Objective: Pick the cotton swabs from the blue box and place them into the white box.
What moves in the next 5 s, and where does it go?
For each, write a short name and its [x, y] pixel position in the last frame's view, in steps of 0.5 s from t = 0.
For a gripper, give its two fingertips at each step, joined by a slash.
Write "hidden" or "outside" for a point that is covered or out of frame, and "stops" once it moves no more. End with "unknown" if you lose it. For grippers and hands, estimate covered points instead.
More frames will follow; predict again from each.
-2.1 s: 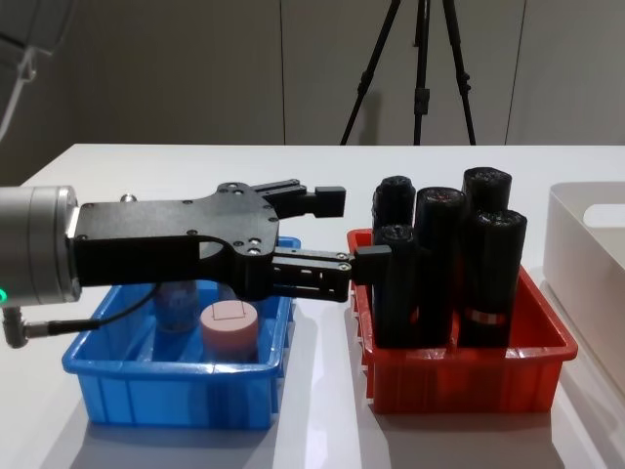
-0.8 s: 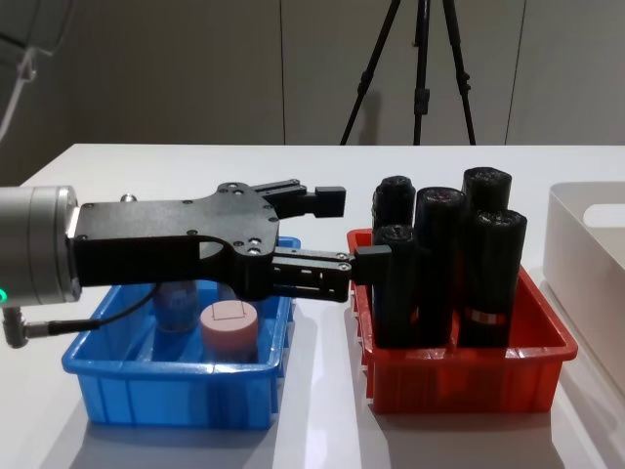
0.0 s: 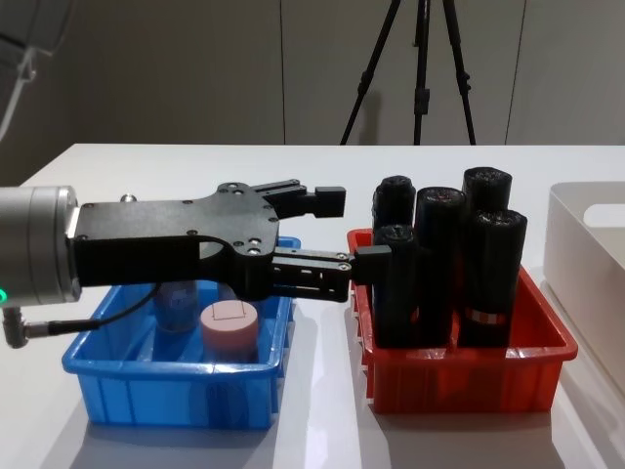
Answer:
left gripper: [341, 202]/[386, 264] [341, 202]/[386, 264] [341, 202]/[386, 264] [341, 202]/[386, 264] [341, 202]/[386, 264] [341, 202]/[386, 264] [341, 202]/[386, 264] [341, 202]/[386, 264] [341, 202]/[386, 264] [330, 201]/[377, 261] [311, 200]/[361, 256]

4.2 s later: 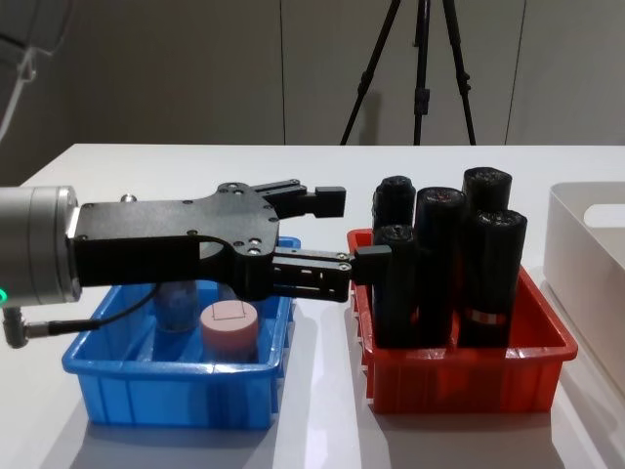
left gripper: [341, 202]/[386, 264] [322, 201]/[370, 259] [304, 199]/[355, 254] [285, 197]/[340, 249] [229, 191]/[290, 238] [172, 184]/[240, 226] [115, 176]/[190, 215] [58, 166]/[141, 204] stops
right gripper: outside outside outside outside outside [605, 198]/[623, 164] [605, 199]/[623, 164] [605, 199]/[623, 164] [603, 199]/[623, 164] [606, 203]/[623, 168] [611, 214]/[623, 176]

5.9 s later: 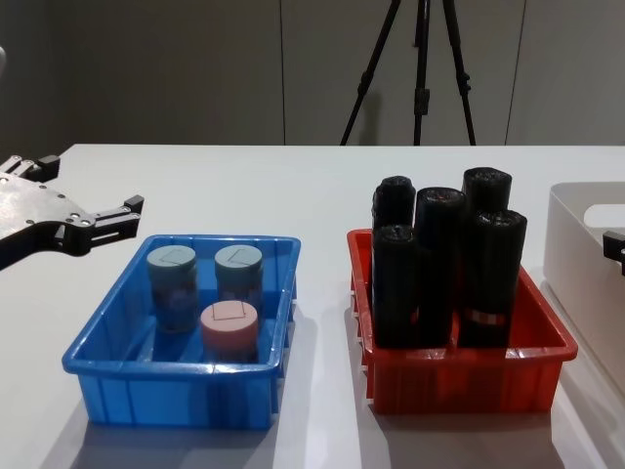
right gripper: [607, 243]/[623, 203] [581, 260]/[623, 219] [548, 269]/[607, 228] [522, 278]/[580, 236] [497, 288]/[553, 245] [478, 293]/[533, 249] [463, 294]/[517, 250] [454, 295]/[506, 251] [455, 294]/[500, 254] [456, 293]/[495, 256] [460, 290]/[487, 263]

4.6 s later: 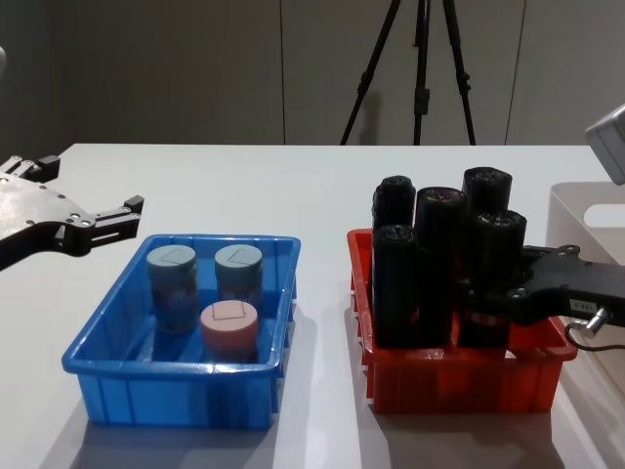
black garbage bag roll with red band: [490, 287] [490, 287] [489, 286] [488, 271] [499, 228] [514, 178] [544, 168] [578, 167] [611, 166] [621, 185] [622, 200]
right gripper: [458, 291]/[491, 260] [461, 289]/[485, 264] [460, 288]/[485, 263] [458, 266]/[485, 242] [472, 222]/[501, 200] [490, 171]/[521, 152] outside outside outside outside outside

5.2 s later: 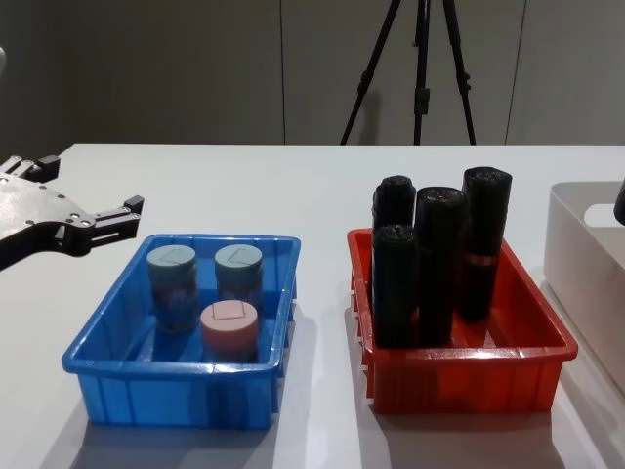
black garbage bag roll with red band: [621, 203] [620, 200] [621, 203] [622, 213] [622, 223] [622, 230] [623, 237] stops
right gripper: outside [622, 161]/[623, 146] [620, 188]/[623, 171] [621, 203]/[623, 186] [623, 218]/[623, 200] [617, 224]/[623, 200] [610, 228]/[623, 196] [614, 231]/[623, 195] outside outside [621, 209]/[623, 173]

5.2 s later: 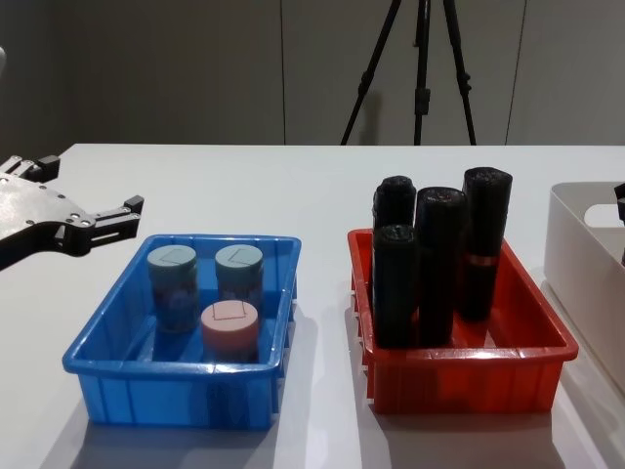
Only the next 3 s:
right gripper: [621, 209]/[623, 173] [615, 199]/[623, 164] [610, 192]/[623, 158] [607, 190]/[623, 156] [606, 193]/[623, 158] [606, 197]/[623, 162] [605, 199]/[623, 164]

